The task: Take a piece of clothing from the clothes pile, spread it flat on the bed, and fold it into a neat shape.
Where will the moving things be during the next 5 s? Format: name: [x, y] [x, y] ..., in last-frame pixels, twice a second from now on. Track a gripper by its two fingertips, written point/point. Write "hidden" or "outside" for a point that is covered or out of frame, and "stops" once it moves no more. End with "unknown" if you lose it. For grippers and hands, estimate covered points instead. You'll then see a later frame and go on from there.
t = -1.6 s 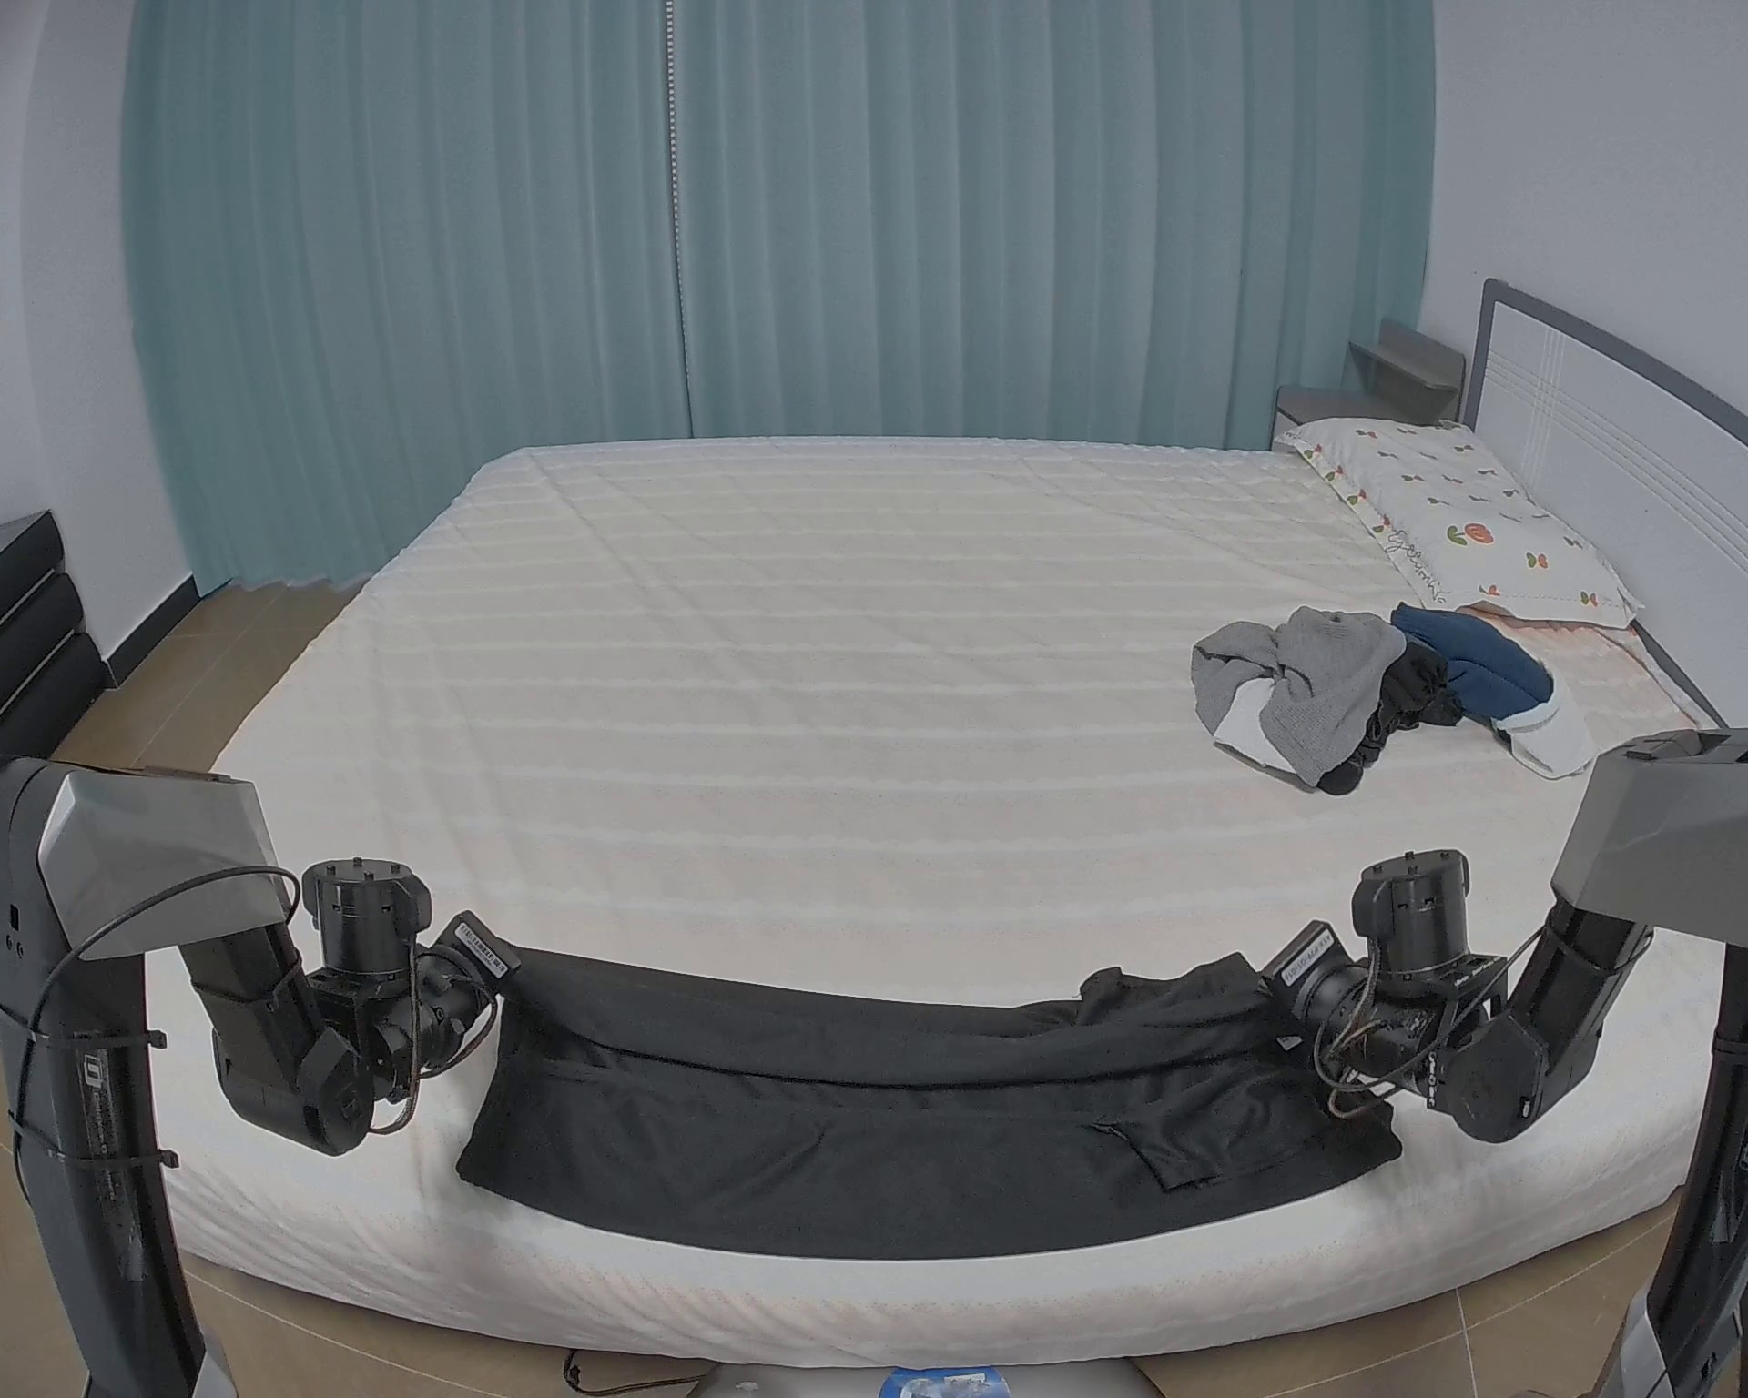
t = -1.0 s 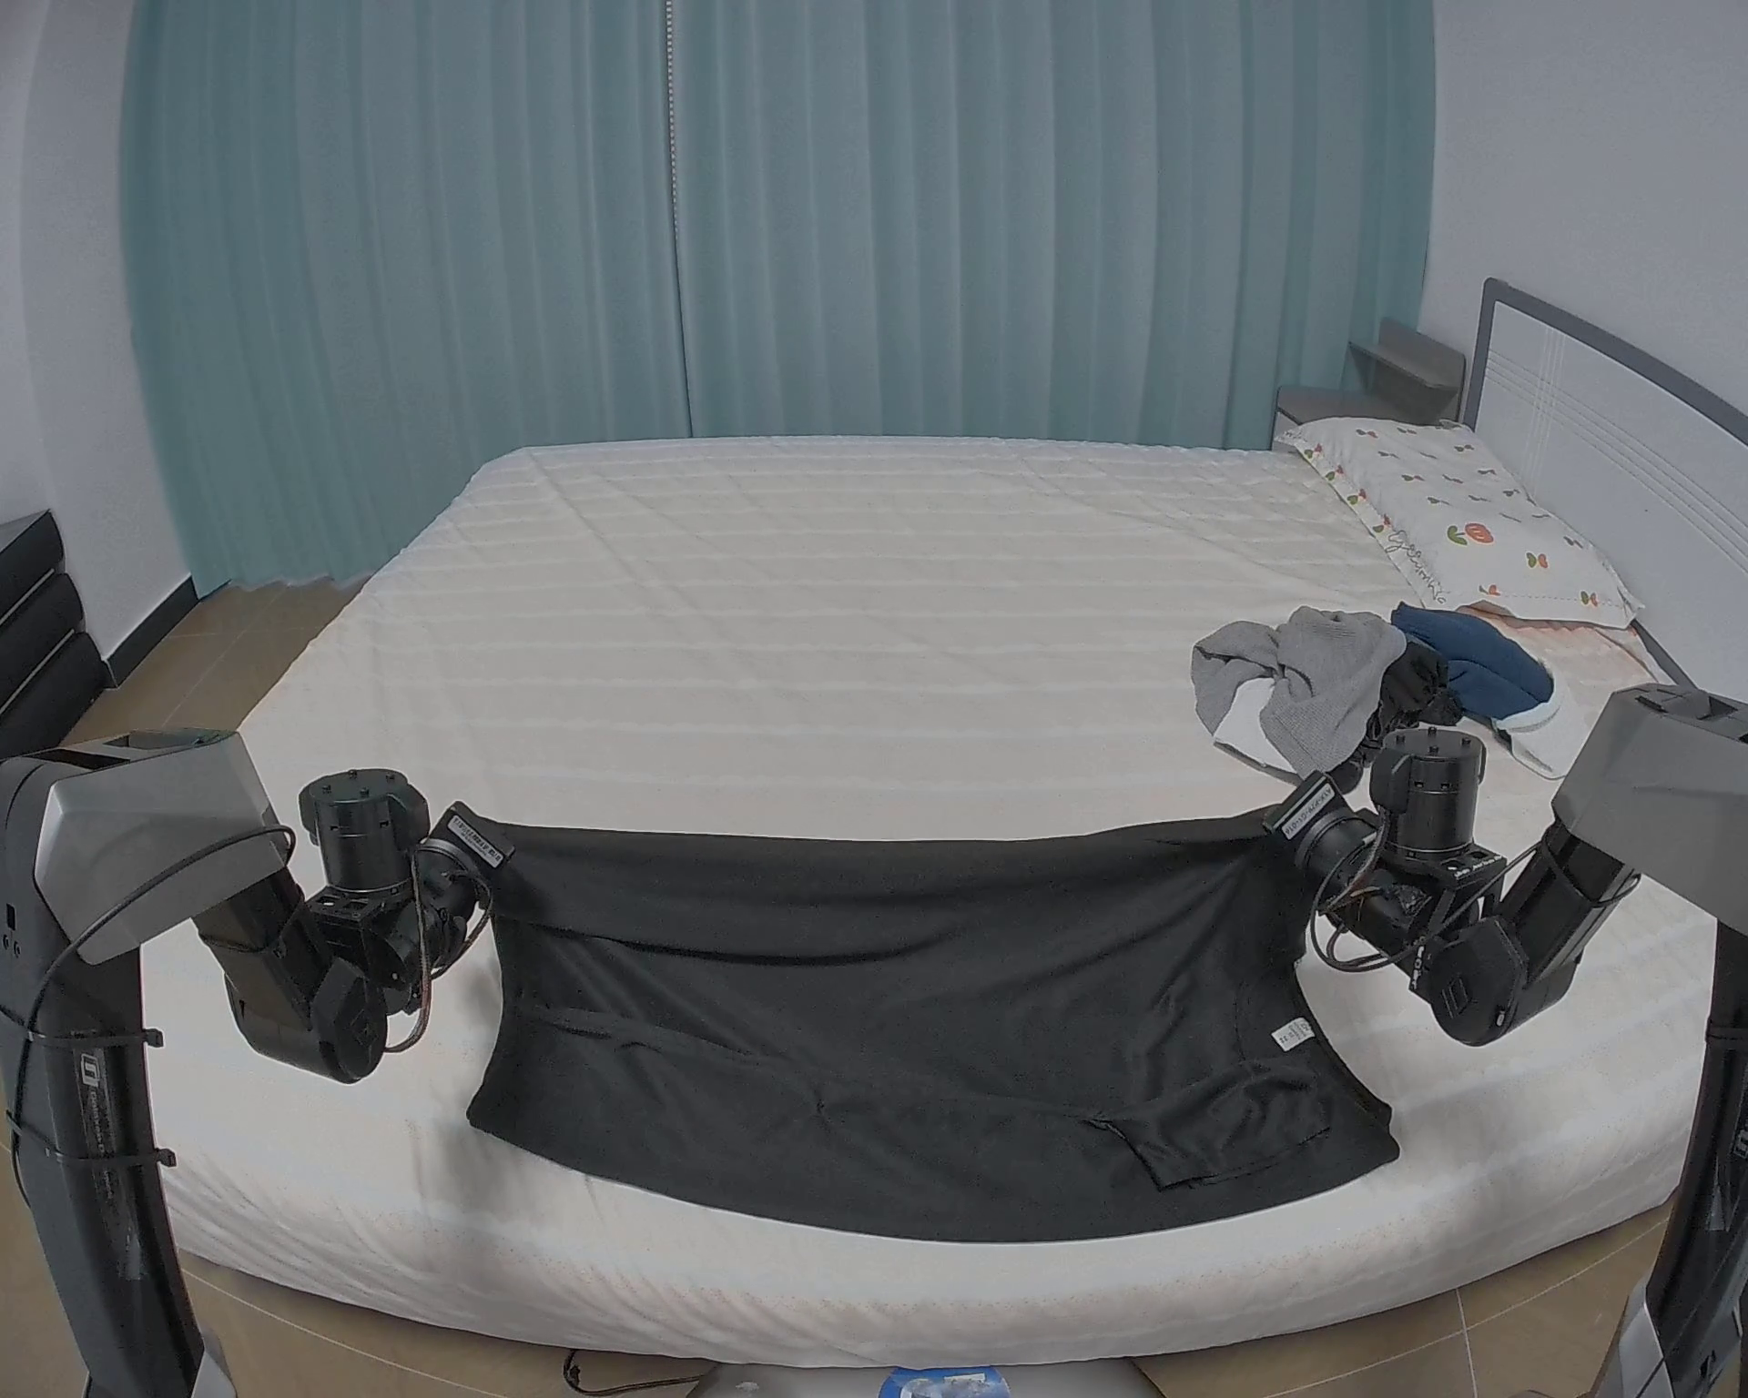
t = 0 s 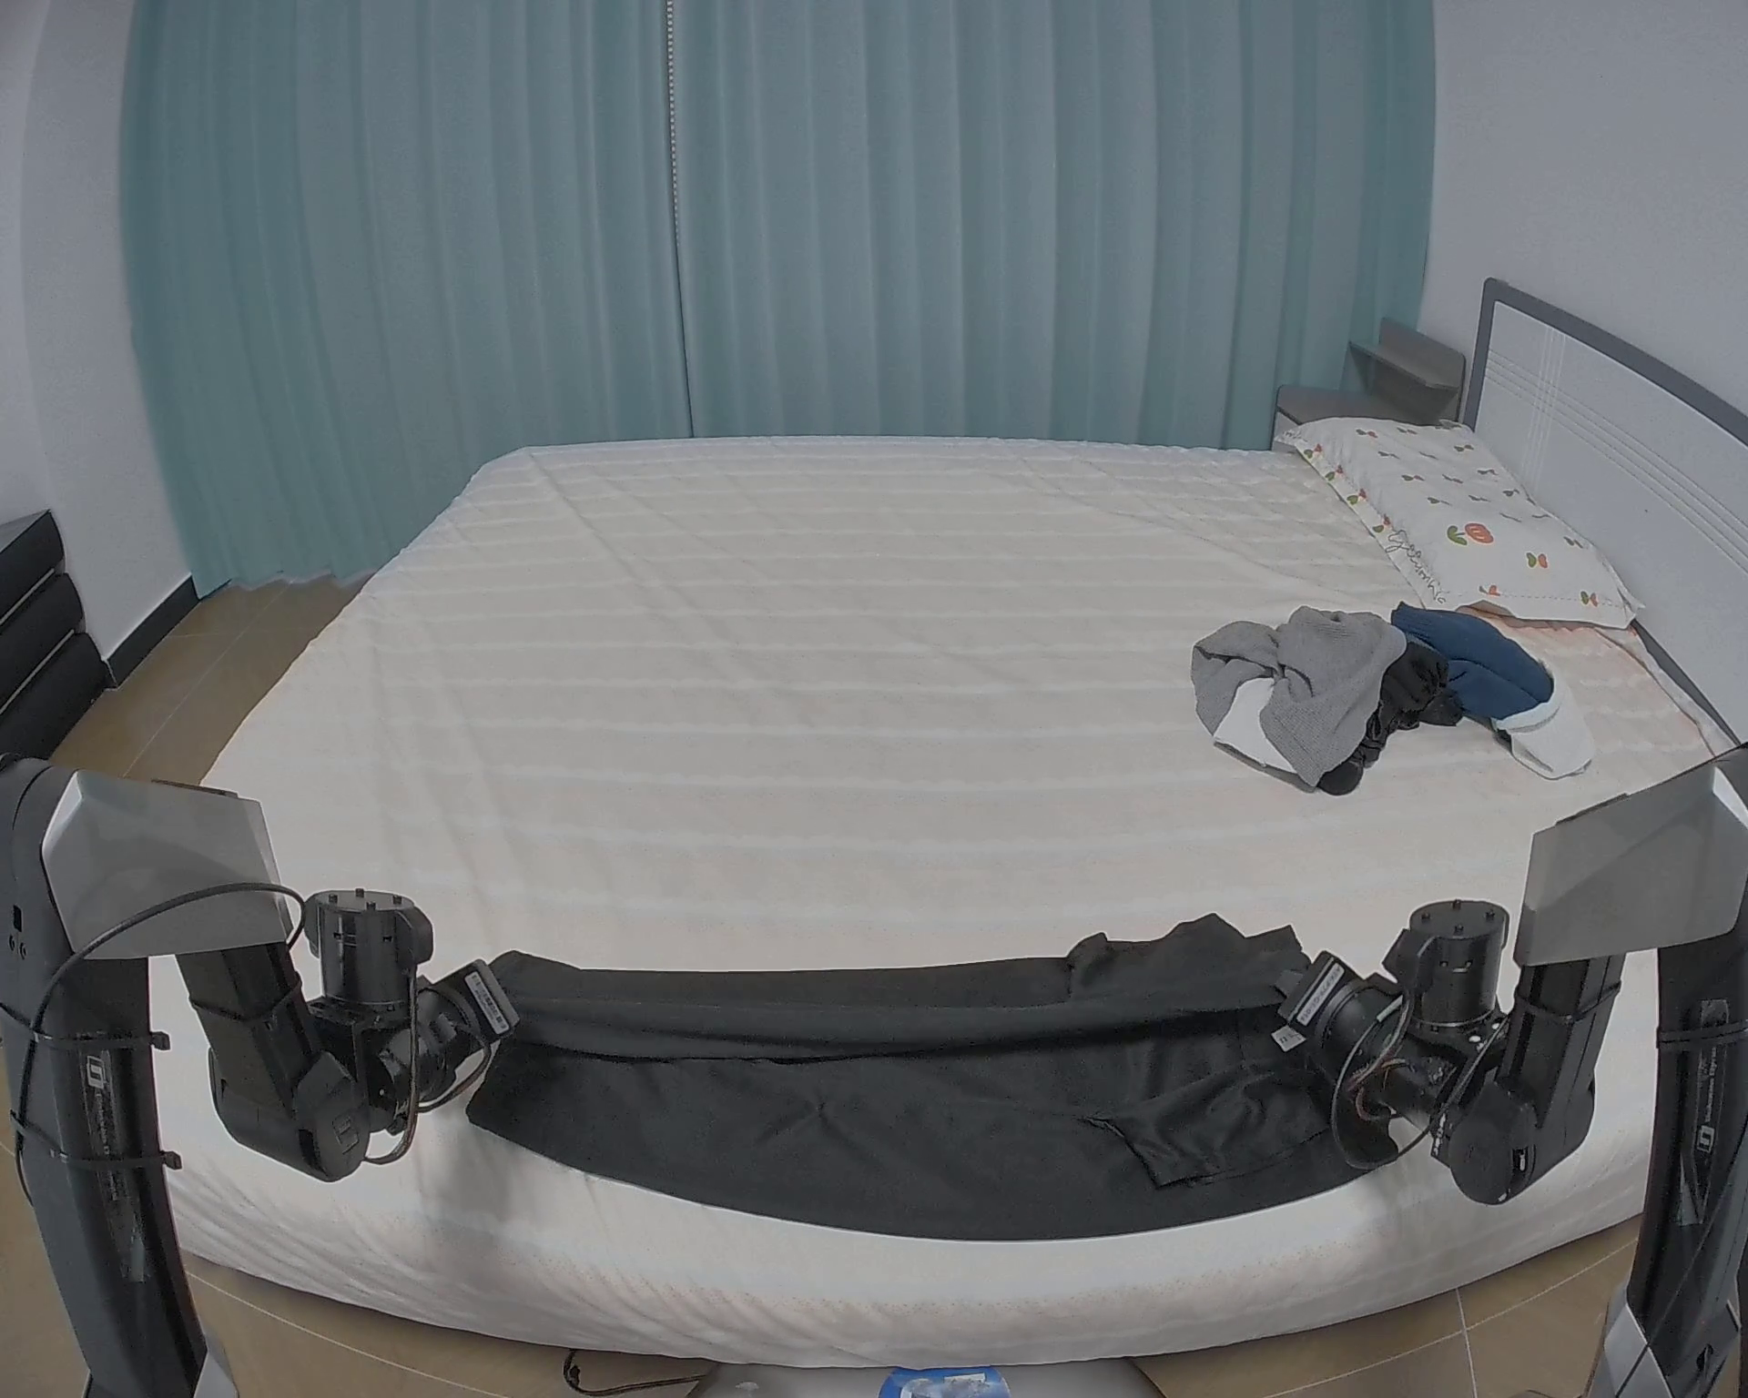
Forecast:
robot's left gripper: [475, 996]/[481, 993] [442, 1073]/[528, 1037] [432, 1039]/[524, 984] [463, 1100]/[551, 1056] [475, 1123]/[521, 1102] [466, 1153]/[472, 1151] [447, 1165]/[454, 1164] [385, 1134]/[483, 1111] [419, 1076]/[513, 1046] [458, 1047]/[554, 1035] [476, 1079]/[574, 1074]
robot's right gripper: [1293, 967]/[1297, 971] [1257, 1000]/[1332, 1054] [1299, 967]/[1352, 1047] [1308, 987]/[1357, 1069] [1307, 988]/[1356, 1069] [1310, 985]/[1358, 1067] [1311, 984]/[1359, 1067] [1310, 983]/[1356, 1066] [1304, 986]/[1340, 1074] [1299, 993]/[1331, 1081] [1294, 1000]/[1328, 1087]

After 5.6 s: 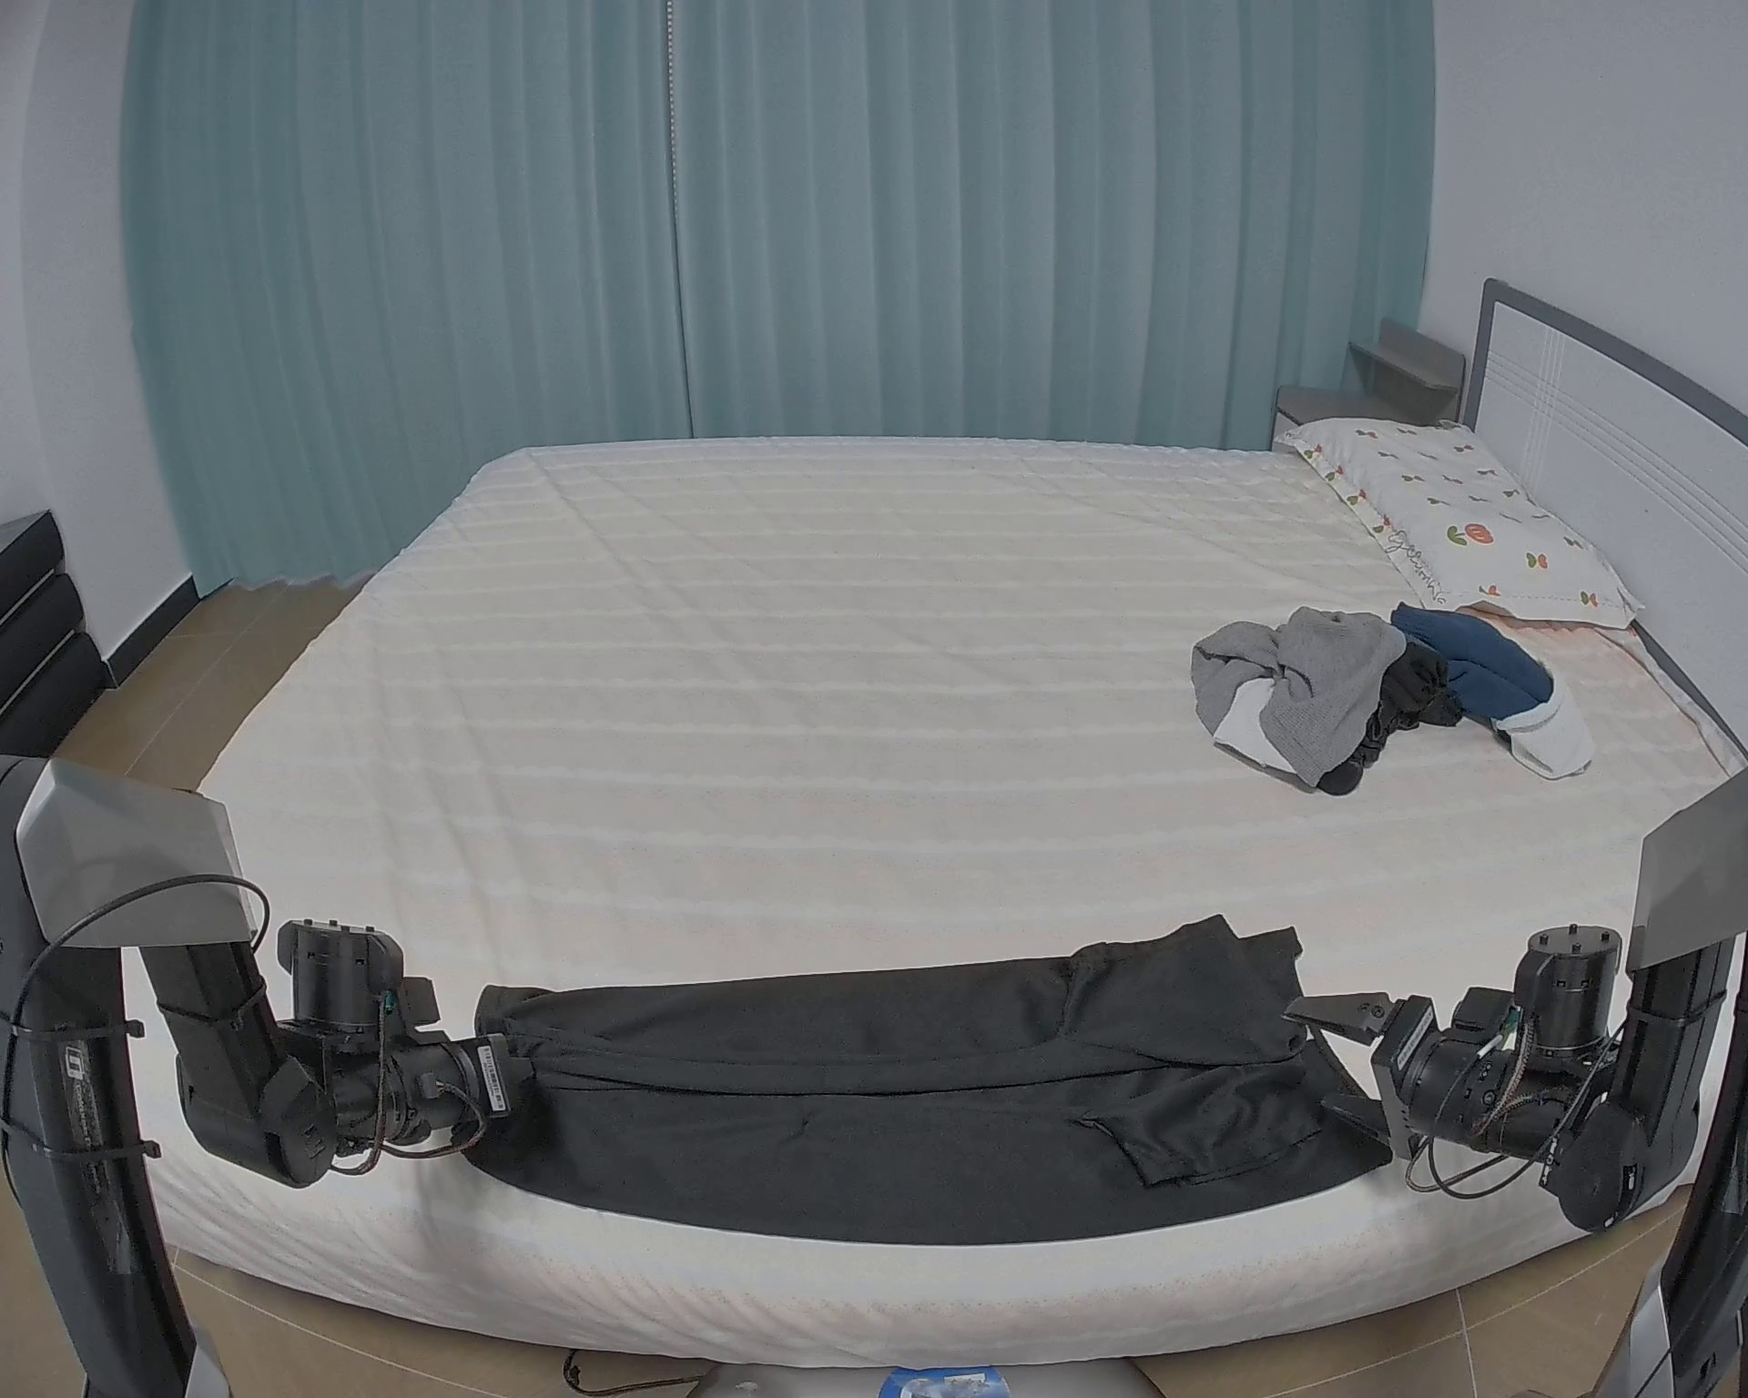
black pants: [934, 1095] [936, 1074] [935, 1056] [899, 1056] [840, 1060] [782, 1064] [738, 1069] [722, 1077] [726, 1040] [732, 1024] [804, 1027]
robot's left gripper: [517, 1068]/[526, 1067] [523, 1064]/[531, 1062] [538, 1023]/[546, 1019] [575, 1002]/[584, 999] [643, 965]/[653, 962] [744, 956]/[756, 953] [797, 987]/[836, 976] [746, 1021]/[882, 974] [657, 1085]/[767, 1001] [580, 1062]/[662, 960] [535, 1069]/[602, 963]
robot's right gripper: [1298, 998]/[1330, 1086] [1307, 988]/[1338, 1077] [1332, 965]/[1358, 1057] [1370, 945]/[1384, 1040] [1354, 967]/[1371, 1060] [1348, 974]/[1366, 1066] [1347, 975]/[1365, 1068] [1346, 978]/[1365, 1070] [1331, 986]/[1356, 1074] [1212, 1008]/[1260, 1080] [1117, 986]/[1184, 1039]

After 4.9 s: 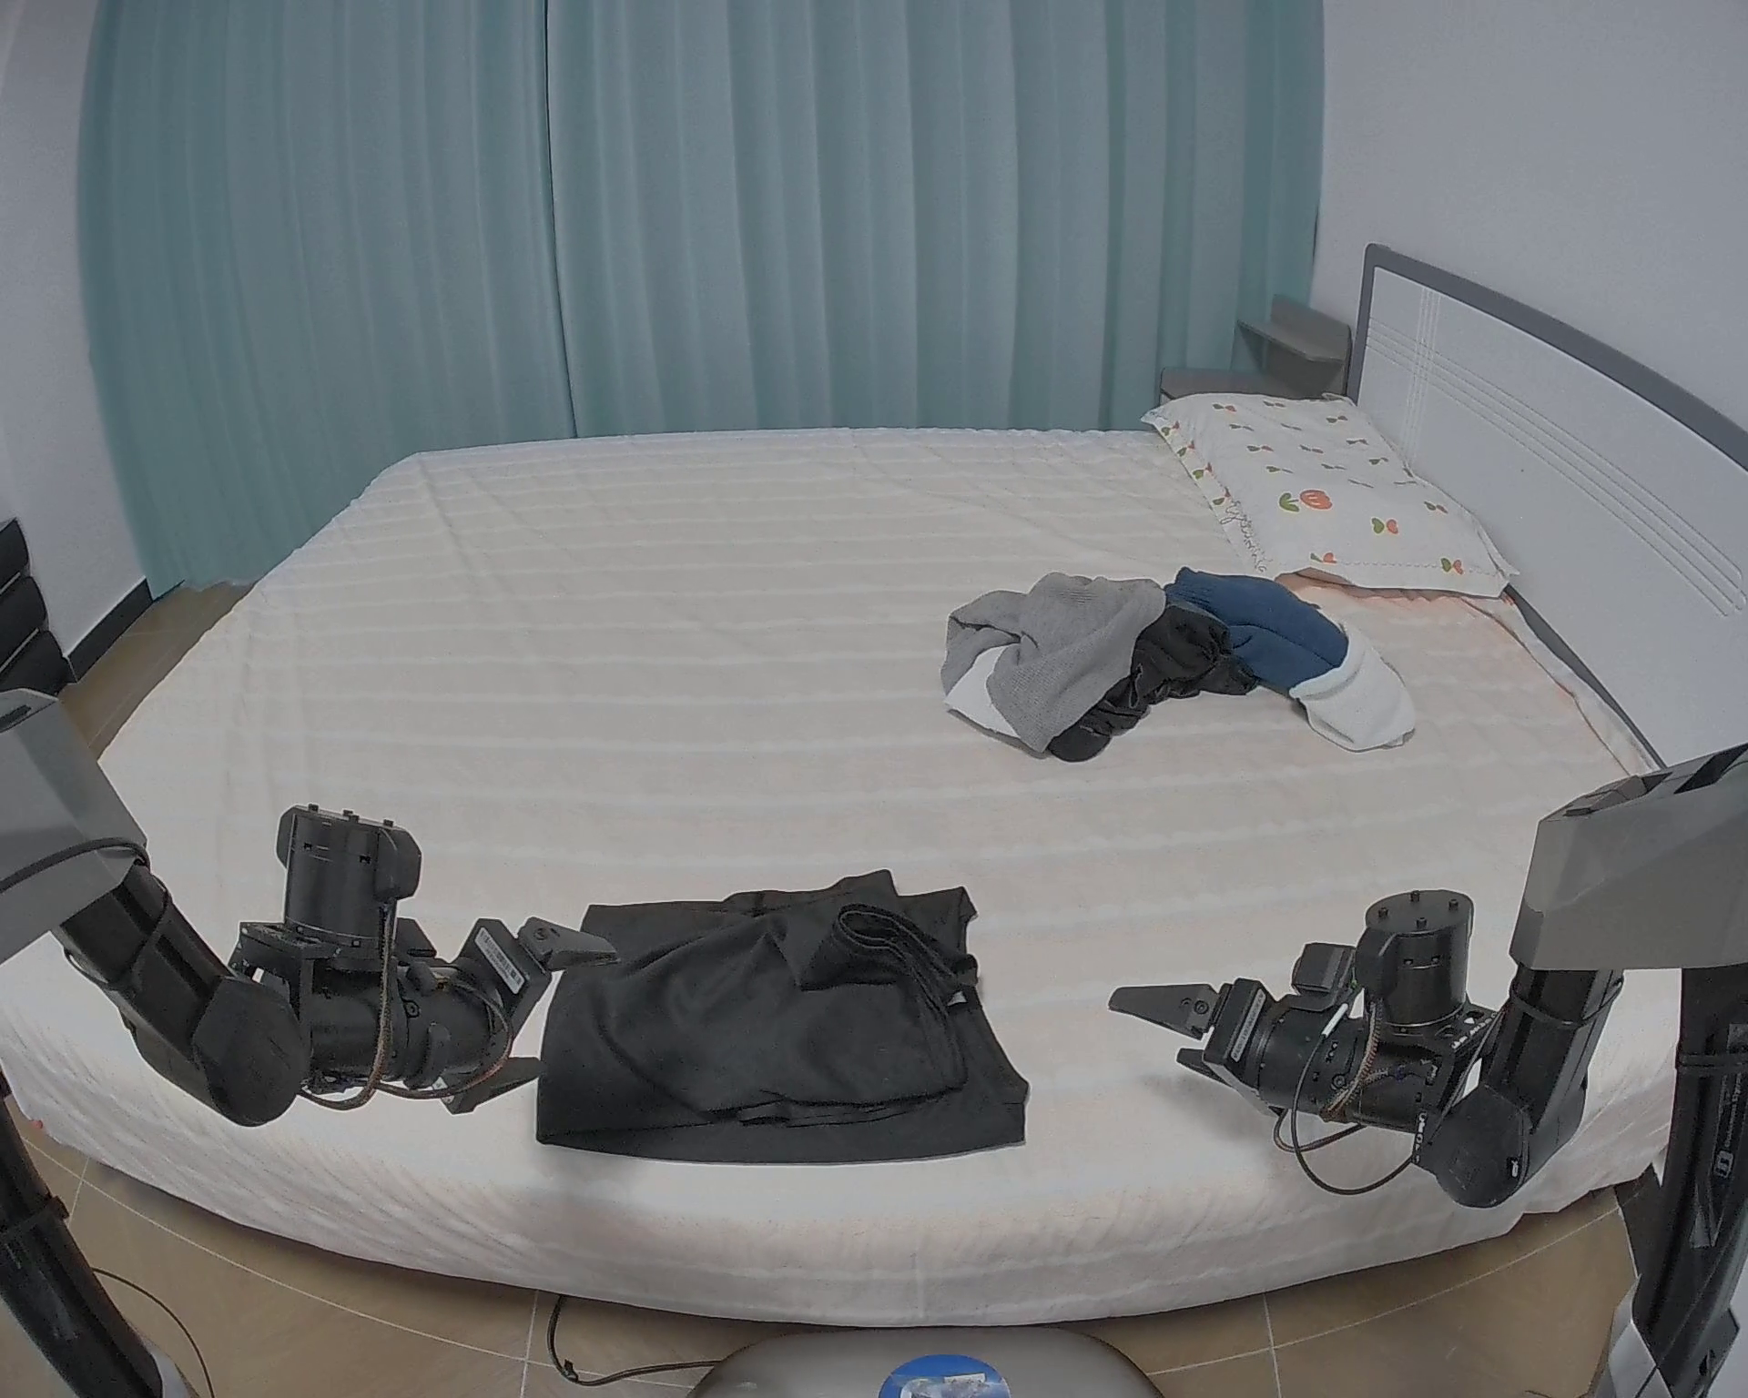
black pants: [778, 1027] [904, 1029] [986, 1035] [989, 1038] [992, 1041] [995, 1046] [998, 1063] [1002, 1079] stops
robot's left gripper: [543, 1065]/[612, 958] [539, 1073]/[603, 970] [544, 1091]/[610, 991] [545, 1090]/[612, 991] [546, 1088]/[612, 989] [546, 1088]/[612, 989] [535, 1081]/[603, 983] [542, 1091]/[613, 995] stops
robot's right gripper: [1121, 984]/[1185, 1042] [1090, 995]/[1162, 1036] [1119, 989]/[1198, 1016] [1112, 1019]/[1194, 1041] [1174, 1053]/[1181, 1055] [1210, 1068]/[1223, 1071] [1183, 979]/[1264, 1000] [1105, 928]/[1192, 949] [1117, 941]/[1206, 960] [1103, 976]/[1185, 990] [1165, 951]/[1170, 952]

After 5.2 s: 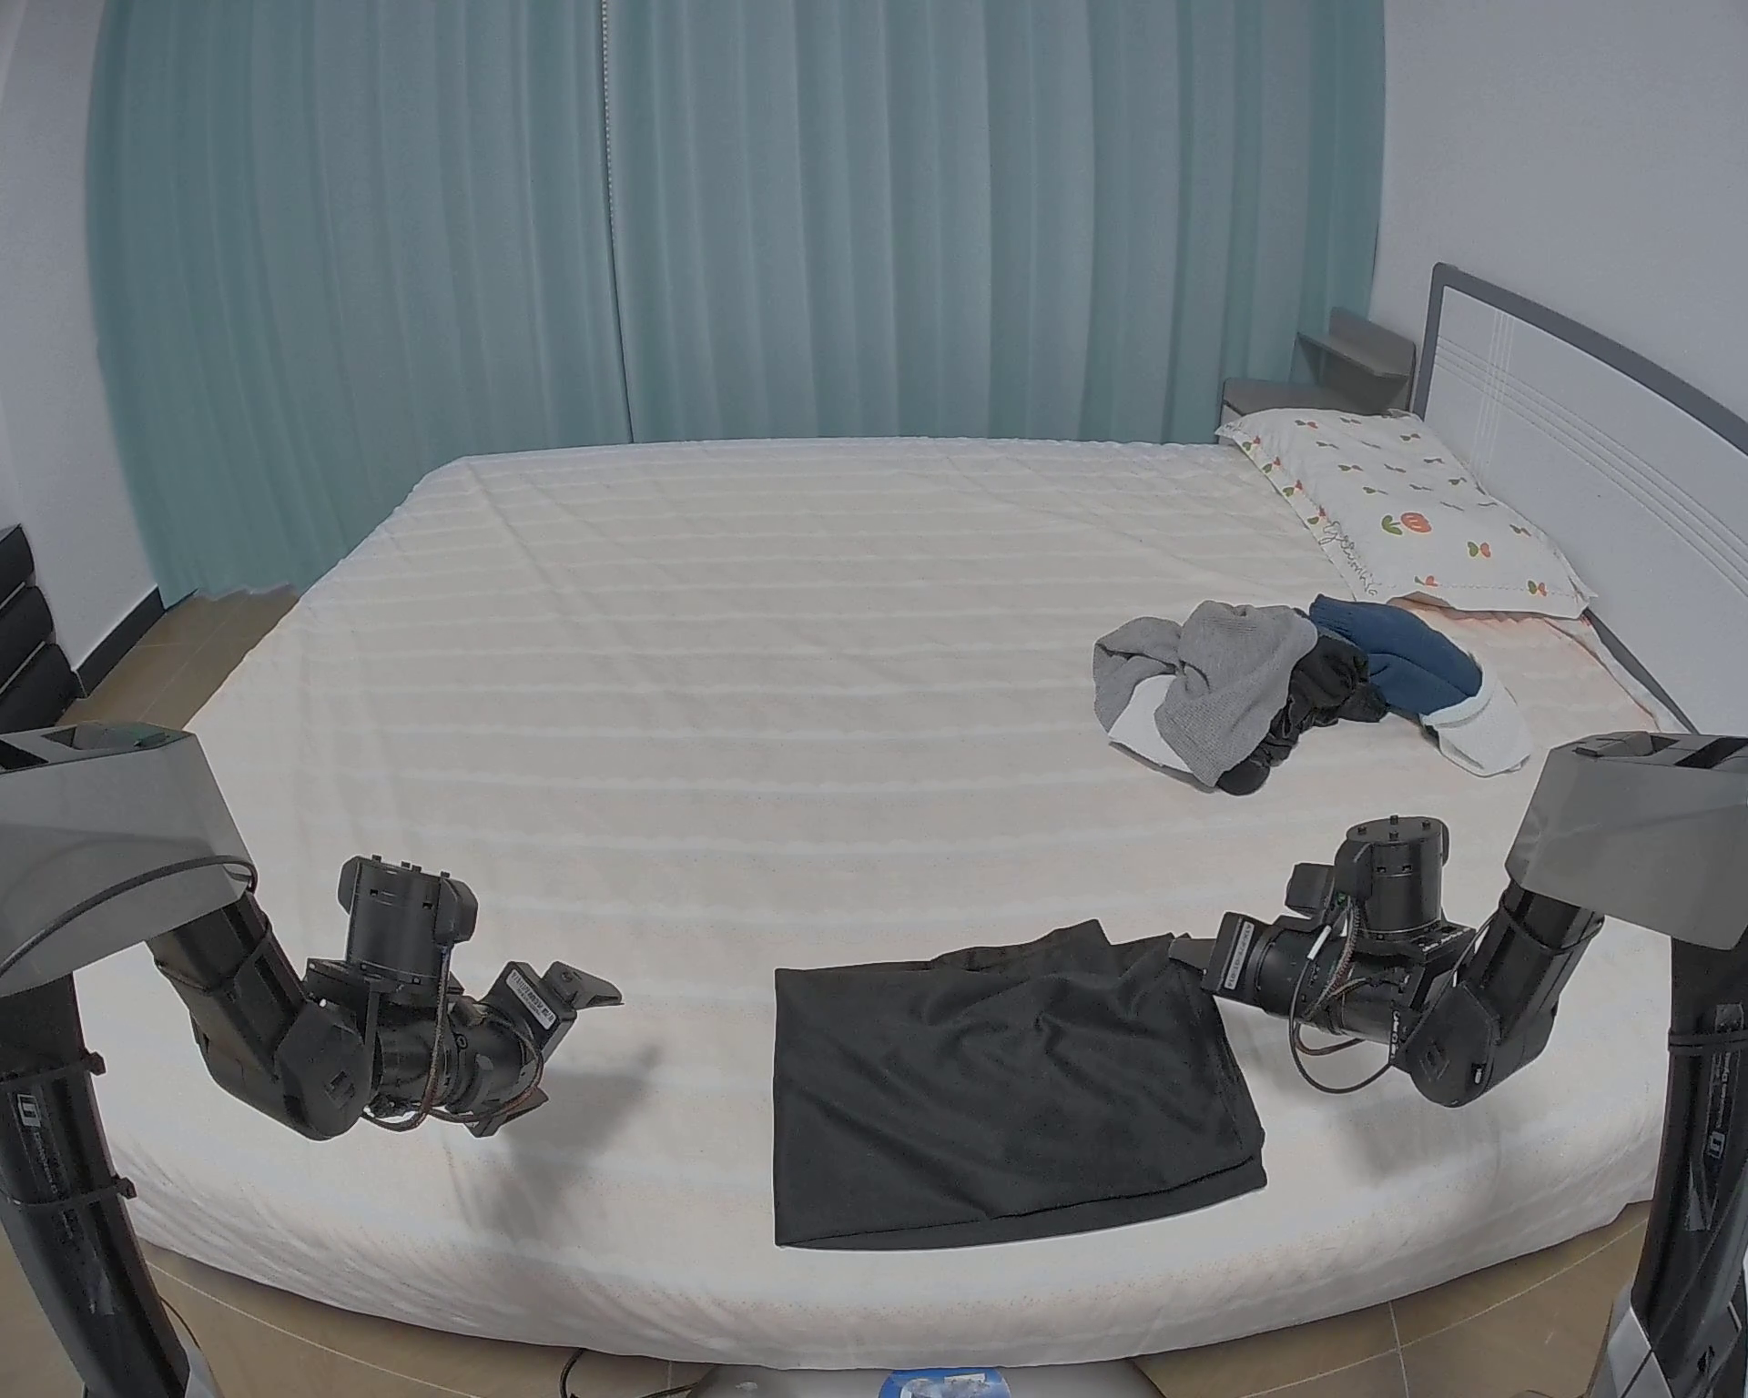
black pants: [1005, 1092] [1007, 1090] [1008, 1089] [1008, 1083] [1006, 1063] [1005, 1048] [1005, 1048] [1005, 1048] [972, 1051] [895, 1059] [860, 1068]
robot's left gripper: [544, 1094]/[615, 999] [544, 1094]/[615, 999] [544, 1094]/[615, 1000] [541, 1091]/[613, 997] [545, 1097]/[618, 1004] [545, 1097]/[618, 1004] [545, 1097]/[618, 1004] [545, 1095]/[617, 1001] [551, 1092]/[625, 998] [573, 1086]/[650, 994] [591, 1054]/[690, 1004]
robot's right gripper: [1180, 933]/[1184, 935] [1192, 927]/[1196, 929] [1187, 932]/[1214, 947] [1172, 986]/[1252, 1006] [1172, 1022]/[1255, 1029] [1215, 1061]/[1221, 1061] [1226, 1067]/[1237, 1066] [1202, 1025]/[1287, 1022] [1206, 899]/[1271, 957] [1190, 903]/[1246, 971] [1184, 914]/[1240, 980]

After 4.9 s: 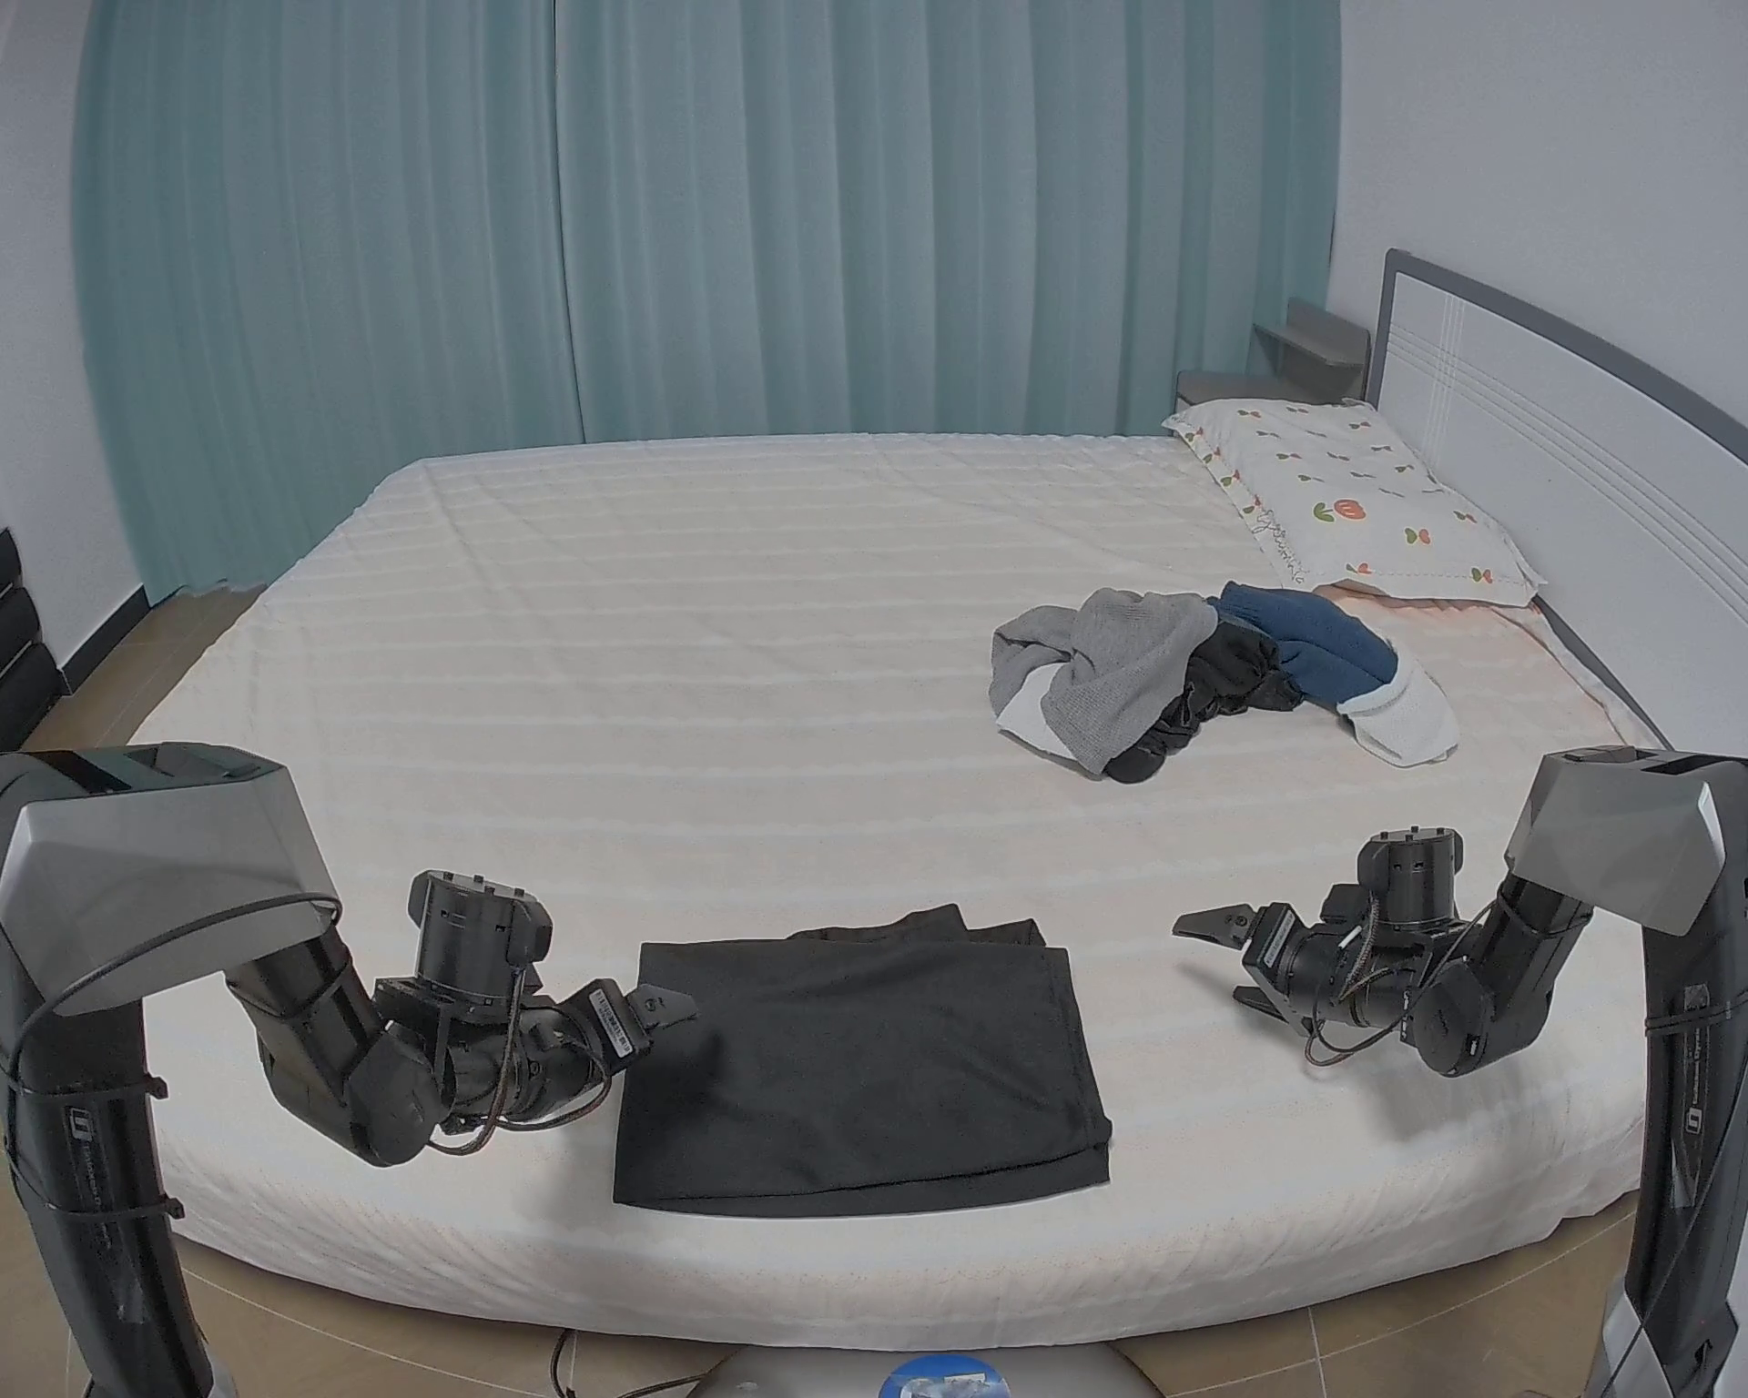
robot's left gripper: [589, 1071]/[685, 1010] [600, 1064]/[698, 1025] [614, 1073]/[711, 1033] [651, 1050]/[658, 1046] [637, 1050]/[643, 1046] [630, 1037]/[636, 1033] [625, 1038]/[631, 1033] [624, 1041]/[630, 1036] [624, 1044]/[631, 1040] [628, 1054]/[635, 1050] [621, 1071]/[639, 1060]

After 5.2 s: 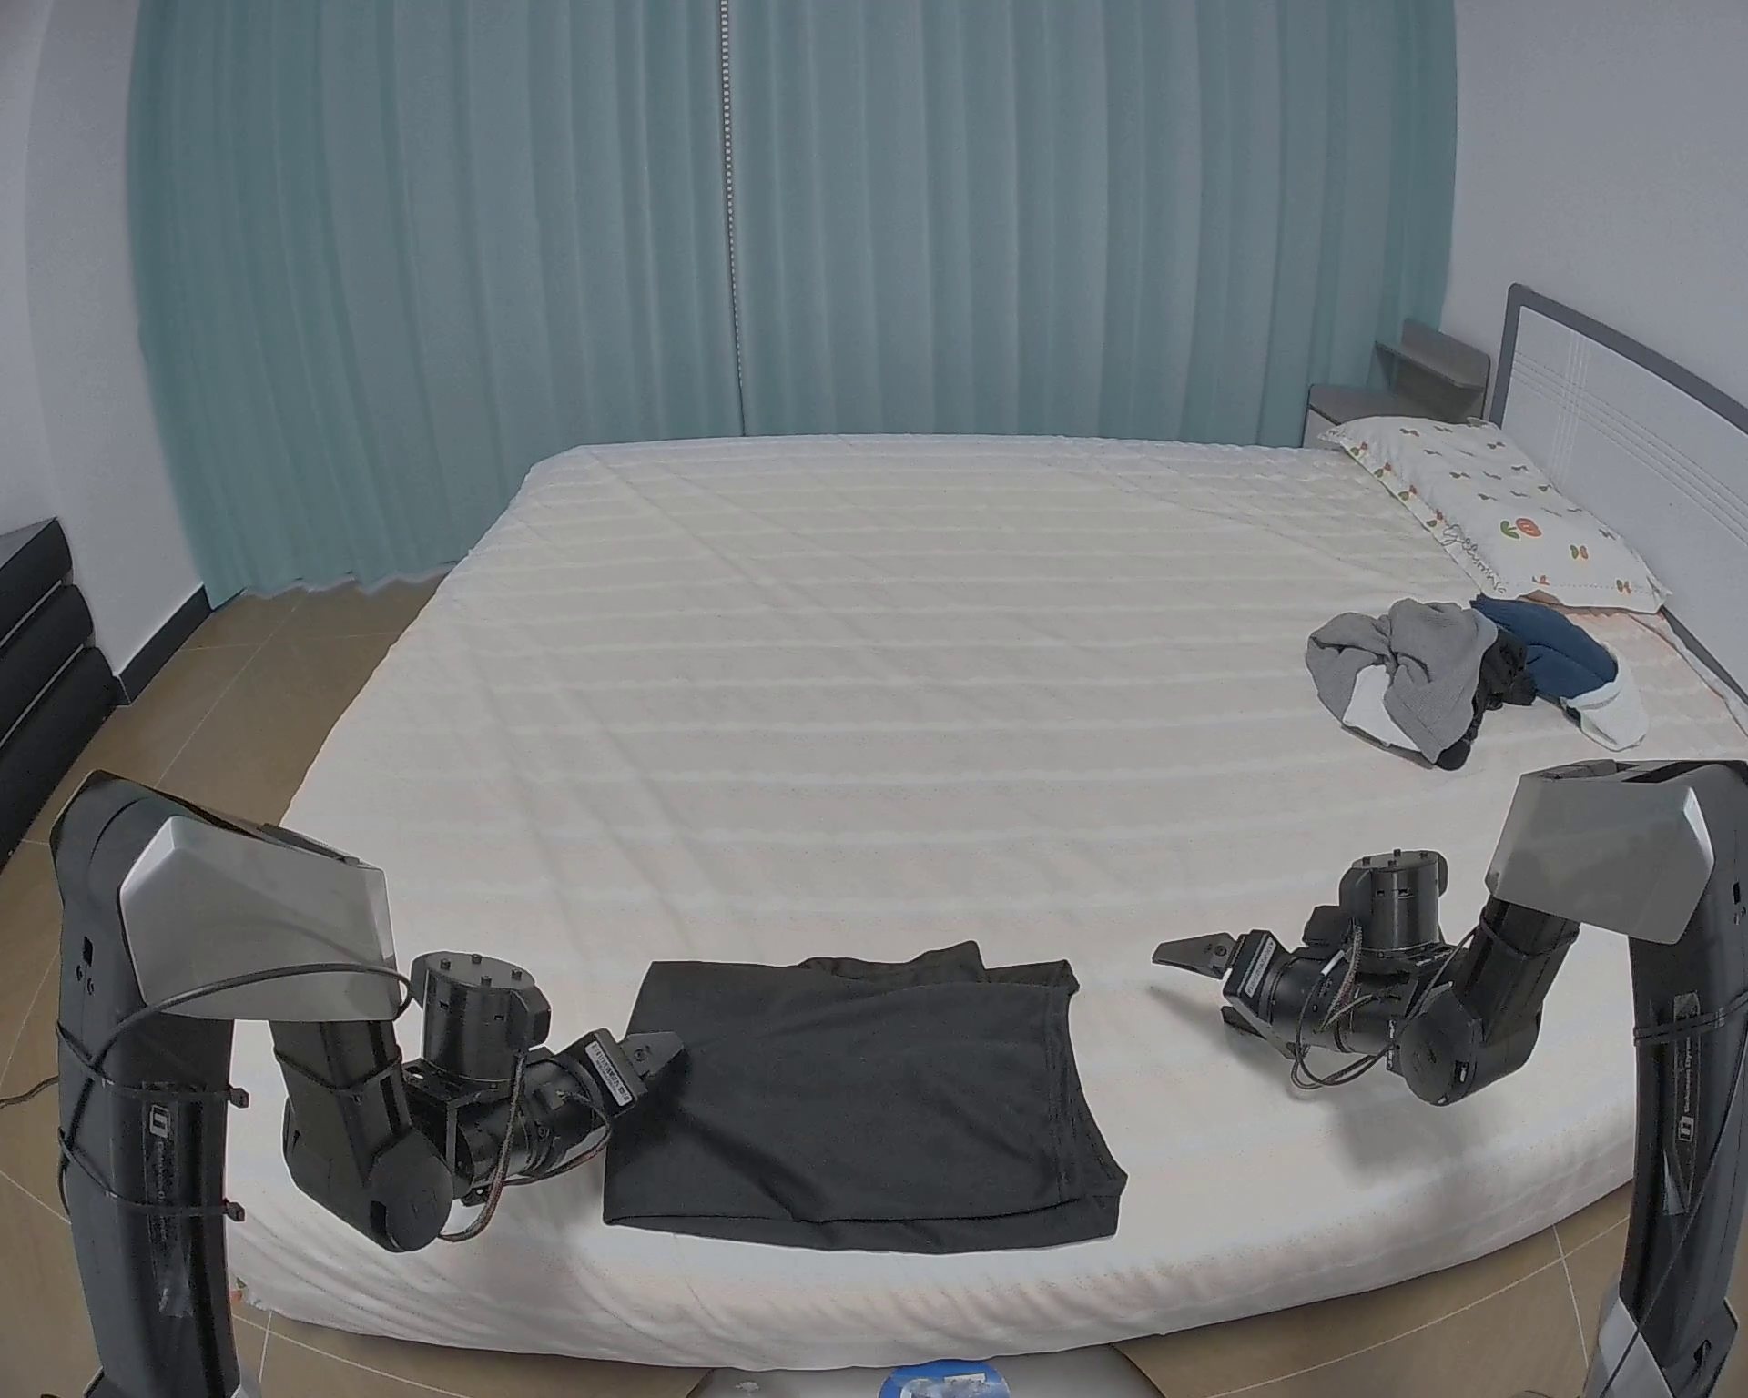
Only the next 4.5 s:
robot's left gripper: [591, 1095]/[671, 1045] [557, 1080]/[645, 1019] [494, 1009]/[586, 942] [319, 924]/[421, 856] [145, 966]/[248, 917] outside/[90, 1053] [9, 1143]/[115, 1166] [51, 1146]/[170, 1200] [85, 1161]/[210, 1234] [93, 1166]/[220, 1243]
robot's right gripper: [1159, 944]/[1221, 1004] [1119, 971]/[1194, 1026] [1141, 927]/[1228, 978] [1278, 870]/[1374, 904] [1507, 950]/[1598, 923] [1626, 1152]/[1713, 1088] [1687, 1162]/outside [1674, 1184]/outside [1659, 1160]/outside [1633, 1184]/[1730, 1113]

